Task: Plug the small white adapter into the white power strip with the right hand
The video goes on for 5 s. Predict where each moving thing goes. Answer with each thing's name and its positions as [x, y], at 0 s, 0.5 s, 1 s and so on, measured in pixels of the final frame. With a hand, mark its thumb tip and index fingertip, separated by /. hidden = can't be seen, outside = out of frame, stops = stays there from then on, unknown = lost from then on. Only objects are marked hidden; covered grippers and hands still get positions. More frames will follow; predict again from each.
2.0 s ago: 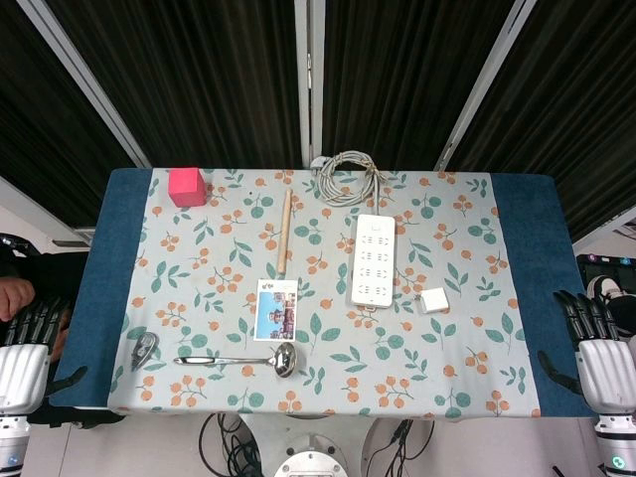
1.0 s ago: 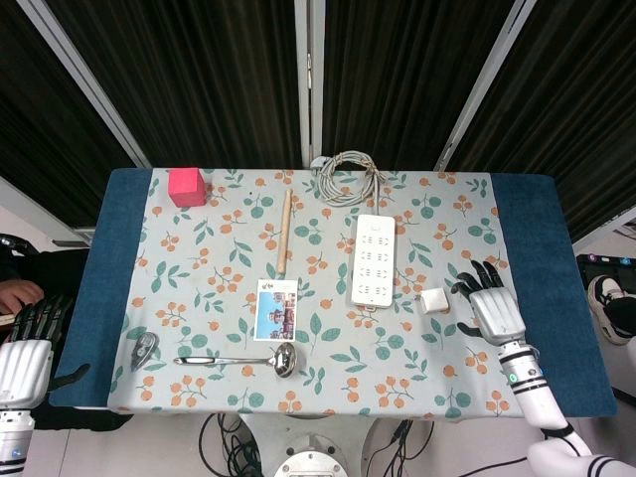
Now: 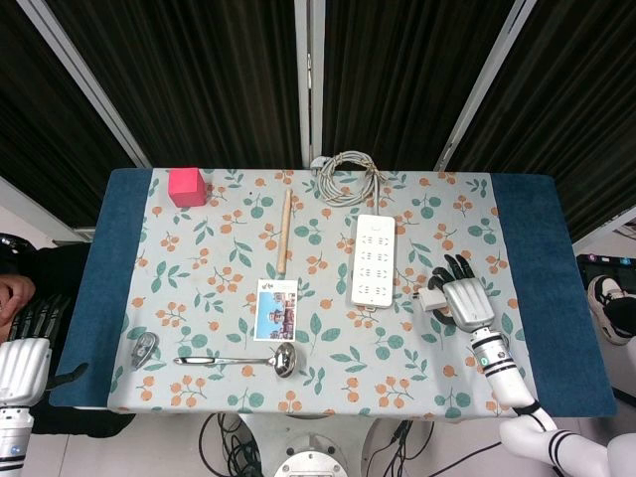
small white adapter: [432, 298] [432, 292] [437, 286] [439, 285] [437, 283] [436, 281] [438, 277] [434, 275] hidden hidden hidden
right robot hand: [434, 310]/[430, 288] [434, 302]/[429, 282] [437, 295]/[434, 276] [441, 297]/[441, 276] [437, 293]/[439, 274] [435, 289]/[436, 272] [439, 285]/[436, 267] [436, 283]/[430, 265] [428, 281]/[419, 263] [422, 279]/[412, 259] [420, 279]/[411, 257]
human hand: [3, 306]/[6, 318] [5, 301]/[12, 306] [2, 298]/[9, 297] [5, 300]/[15, 302] [5, 303]/[15, 307] [11, 306]/[22, 309] [13, 313]/[37, 307] [7, 310]/[24, 309] [3, 301]/[13, 305] [6, 297]/[17, 302] [8, 301]/[20, 312]

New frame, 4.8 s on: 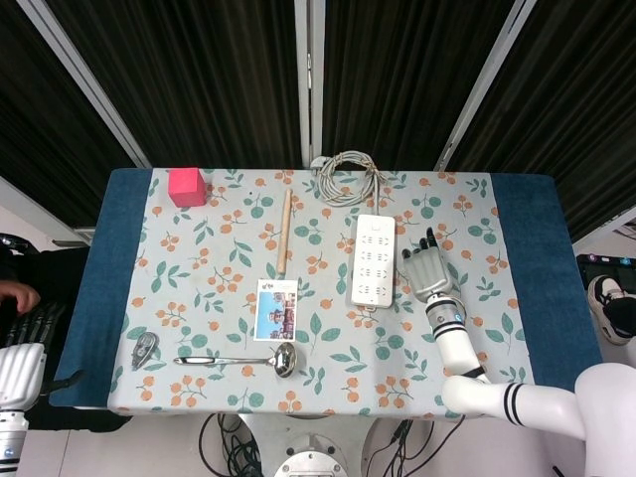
small white adapter: hidden [418, 269] [418, 271] [417, 270] [415, 265] [391, 266] [371, 264] [367, 265] stops
right robot hand: [418, 278]/[407, 257] [422, 279]/[415, 256] [422, 282]/[417, 257] [421, 280]/[416, 258] [416, 274]/[413, 255] [391, 275]/[389, 257] [371, 273]/[368, 254] [366, 273]/[364, 255] stops
human hand: [8, 300]/[21, 312] [8, 303]/[18, 313] [8, 304]/[16, 314] [6, 305]/[11, 319] [4, 308]/[7, 323] [3, 313]/[6, 325] [3, 314]/[6, 326] [3, 315]/[9, 321] [3, 315]/[11, 319] [13, 314]/[30, 314] [16, 315]/[38, 311]

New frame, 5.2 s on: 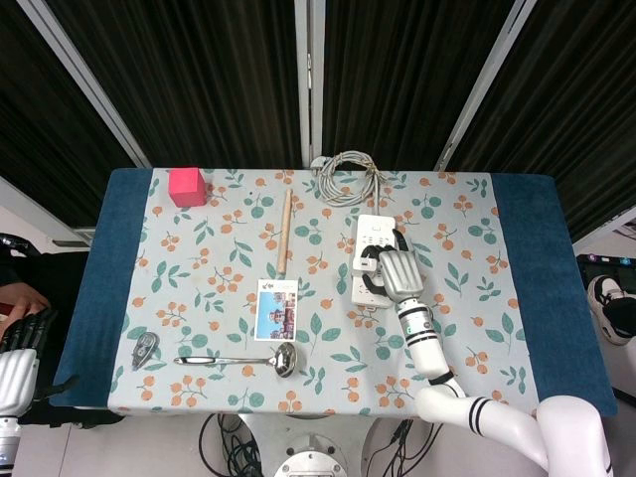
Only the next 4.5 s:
right robot hand: [364, 275]/[362, 256] [368, 278]/[365, 258] [374, 281]/[368, 251] [364, 279]/[356, 257] [349, 276]/[340, 267] [339, 276]/[330, 265] [344, 271]/[335, 261] [345, 273]/[337, 263] [354, 266]/[346, 258] [405, 270]/[395, 256]

